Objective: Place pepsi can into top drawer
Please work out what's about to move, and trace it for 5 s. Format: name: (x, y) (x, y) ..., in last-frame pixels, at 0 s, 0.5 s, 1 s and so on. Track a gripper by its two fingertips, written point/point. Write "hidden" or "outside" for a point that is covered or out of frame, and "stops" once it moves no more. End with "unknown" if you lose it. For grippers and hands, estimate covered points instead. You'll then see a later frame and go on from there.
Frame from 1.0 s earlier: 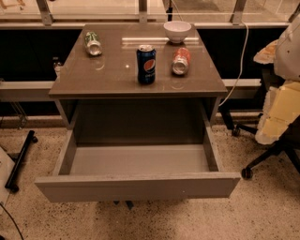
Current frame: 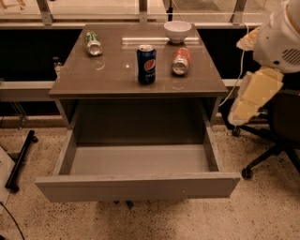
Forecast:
robot gripper with yellow fingers: (233, 121)/(238, 45) (220, 120)/(229, 48) (206, 118)/(220, 51) (190, 115)/(208, 54) (170, 108)/(189, 57) (157, 104)/(177, 59) (152, 100)/(176, 57) (142, 94)/(169, 55) (133, 88)/(157, 54) (131, 78)/(148, 53) (130, 64)/(141, 53)

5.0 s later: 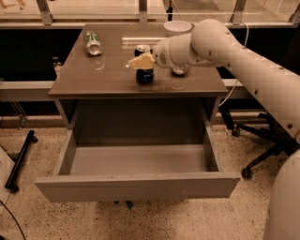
blue Pepsi can: (144, 64) (146, 67) (147, 71) (150, 90) (158, 112) (158, 122) (156, 124) (156, 135) (157, 146) (159, 149) (160, 145)
robot gripper with yellow fingers: (130, 64)/(141, 53) (132, 66)/(142, 56) (135, 68)/(143, 58) (137, 90)/(146, 75) (145, 112)/(156, 97) (145, 122)/(156, 107) (143, 124)/(154, 109) (144, 135)/(155, 120) (146, 146)/(156, 132) (148, 149)/(159, 135) (147, 143)/(159, 131)

